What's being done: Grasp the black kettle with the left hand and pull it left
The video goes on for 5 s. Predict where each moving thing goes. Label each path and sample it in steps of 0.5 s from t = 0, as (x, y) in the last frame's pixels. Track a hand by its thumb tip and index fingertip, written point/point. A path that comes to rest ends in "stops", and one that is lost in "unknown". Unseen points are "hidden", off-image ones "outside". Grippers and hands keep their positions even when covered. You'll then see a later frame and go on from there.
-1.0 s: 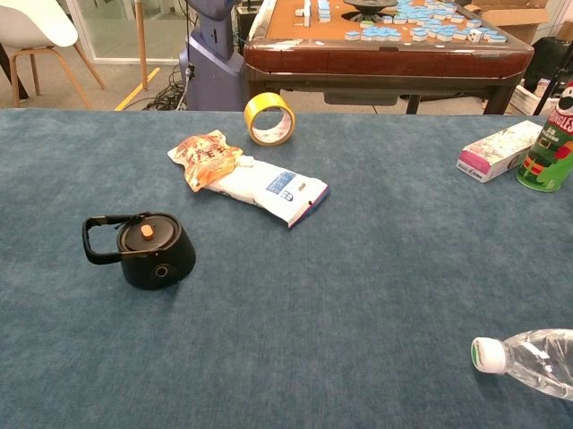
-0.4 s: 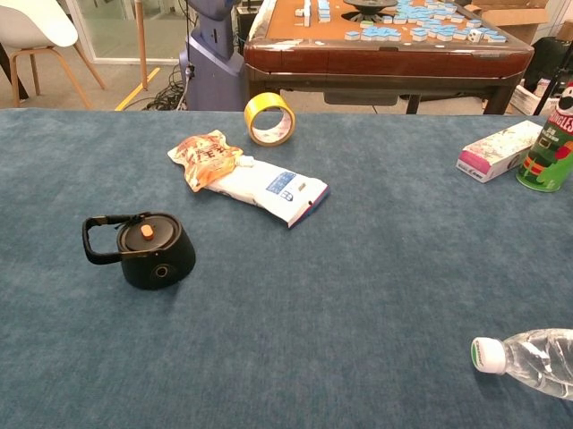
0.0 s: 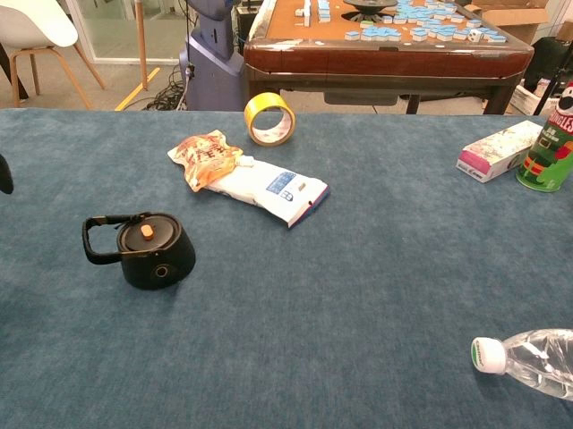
black kettle: (150, 249) (150, 249) (150, 249) (156, 254) (165, 259) (165, 259) (165, 259) (165, 259) (164, 260) stops
left robot hand: (0, 255)/(10, 193) (41, 262)/(76, 215) (77, 245)/(94, 215) (95, 256)/(103, 230) (90, 262)/(107, 223) (83, 278)/(104, 225) (116, 301)/(132, 247) (124, 317)/(138, 261) (129, 330)/(141, 273) (131, 339)/(138, 285) (134, 347)/(131, 302)

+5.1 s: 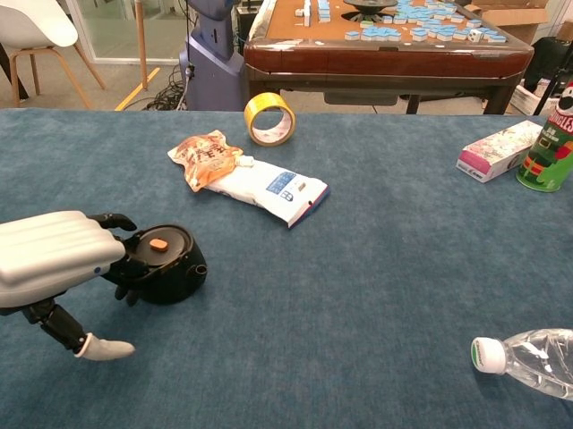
black kettle: (162, 264) (161, 265) (157, 268) (157, 270) (147, 273) (90, 278) (68, 252) (59, 236) (55, 231) (48, 229) (46, 230)
left robot hand: (134, 349)/(130, 305) (141, 349)/(116, 314) (145, 340)/(96, 311) (159, 317)/(98, 288) (161, 284)/(113, 259) (135, 224)/(82, 223) (105, 210)/(60, 196) (91, 182)/(47, 176) (84, 177)/(42, 169) (79, 181)/(38, 168) (78, 183)/(37, 169)

